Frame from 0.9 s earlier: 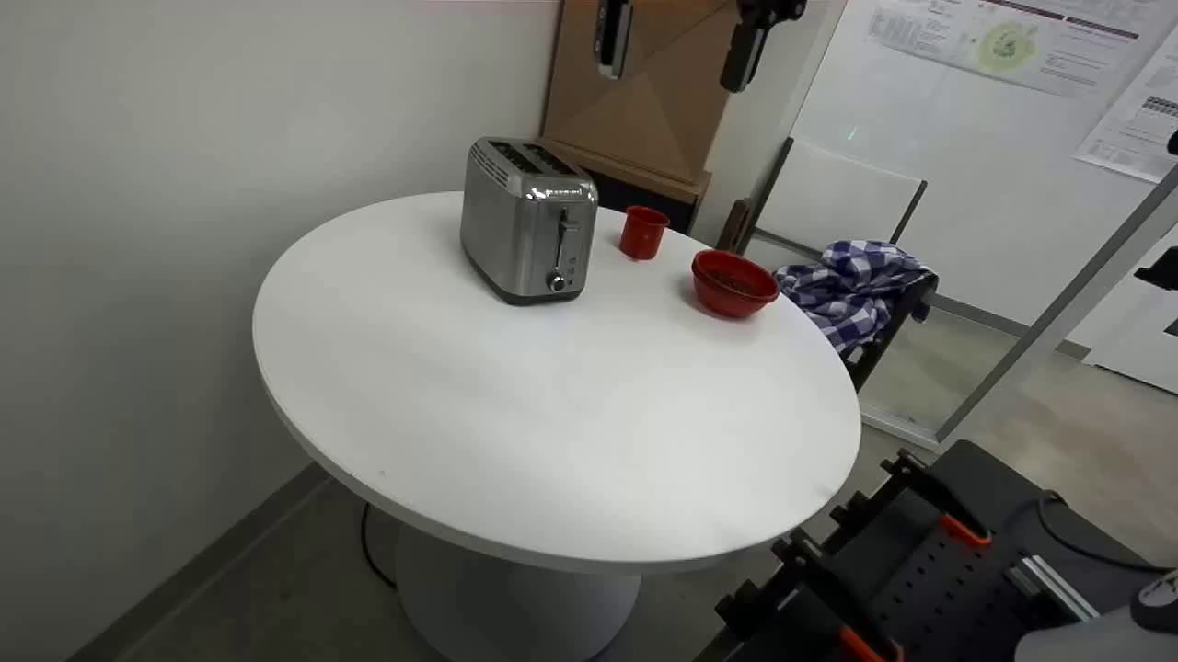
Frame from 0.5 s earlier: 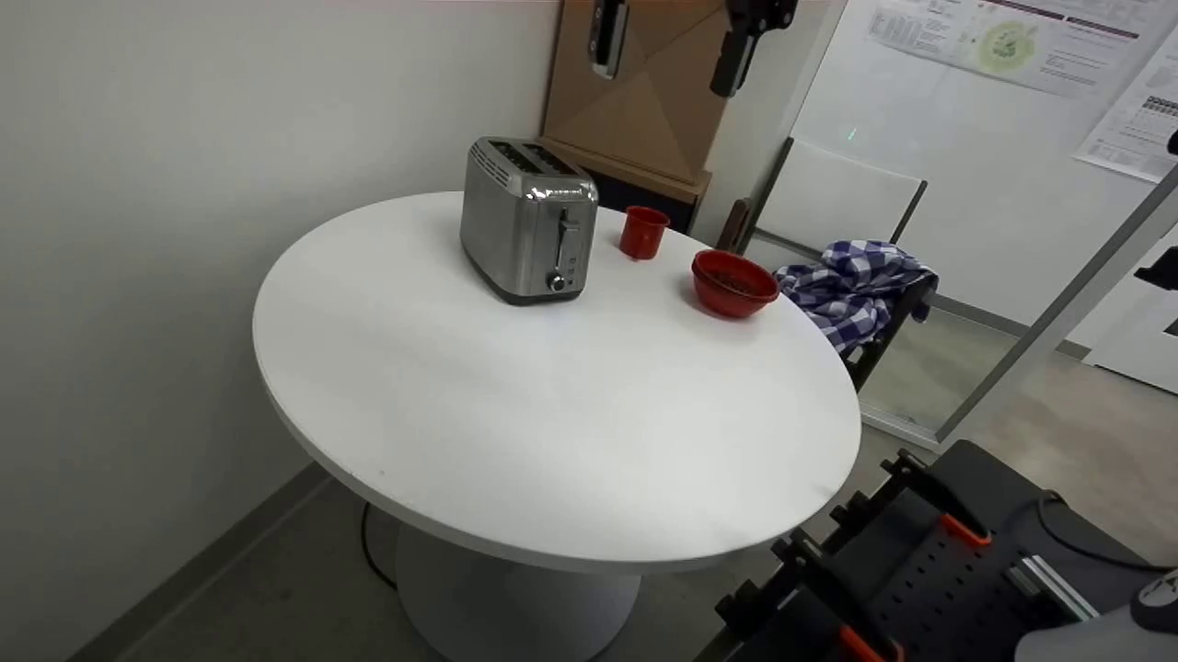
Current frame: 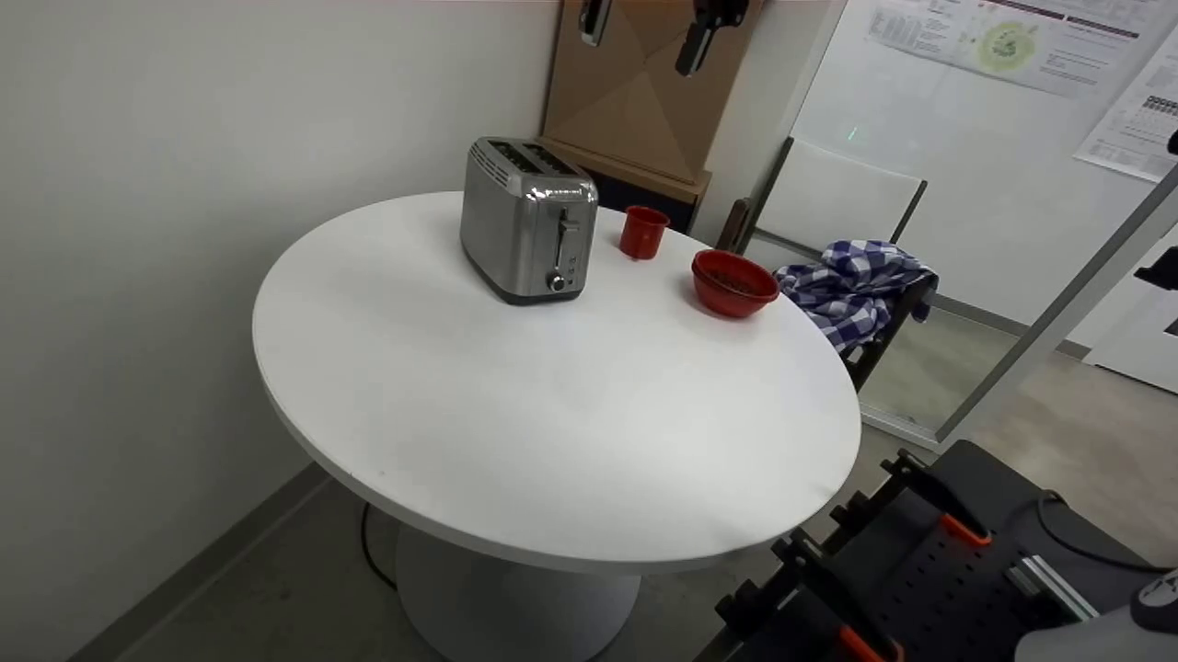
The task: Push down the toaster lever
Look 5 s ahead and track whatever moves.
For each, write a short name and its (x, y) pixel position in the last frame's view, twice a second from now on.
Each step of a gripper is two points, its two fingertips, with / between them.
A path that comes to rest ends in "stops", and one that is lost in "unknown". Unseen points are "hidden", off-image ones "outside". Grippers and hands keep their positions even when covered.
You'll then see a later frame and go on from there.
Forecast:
toaster lever: (569, 222) (569, 222) (569, 222) (569, 222) (569, 222) (569, 222) (569, 226) (566, 241) (563, 258) stops
gripper: (678, 73)/(594, 47) (640, 95)/(573, 81) (618, 119)/(595, 116) (592, 151)/(592, 151) (577, 182)/(576, 182) (574, 206)/(574, 206) (565, 219)/(564, 219) (562, 238)/(561, 238) (566, 267)/(565, 267) (582, 304)/(581, 305) (568, 271)/(539, 272)

